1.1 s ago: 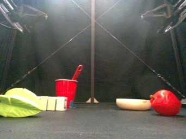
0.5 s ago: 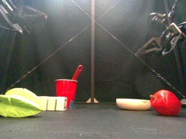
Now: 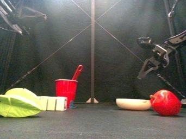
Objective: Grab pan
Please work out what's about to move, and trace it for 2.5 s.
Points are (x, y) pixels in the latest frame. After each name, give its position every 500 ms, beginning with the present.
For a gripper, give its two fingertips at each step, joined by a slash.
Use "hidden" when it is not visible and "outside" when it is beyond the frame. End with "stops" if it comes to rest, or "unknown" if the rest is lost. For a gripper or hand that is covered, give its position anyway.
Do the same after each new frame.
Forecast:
right gripper: (139, 78)/(138, 77) (139, 87)/(137, 85) (139, 95)/(137, 93) (137, 99)/(135, 97) (136, 101)/(134, 99) (135, 103)/(133, 101)

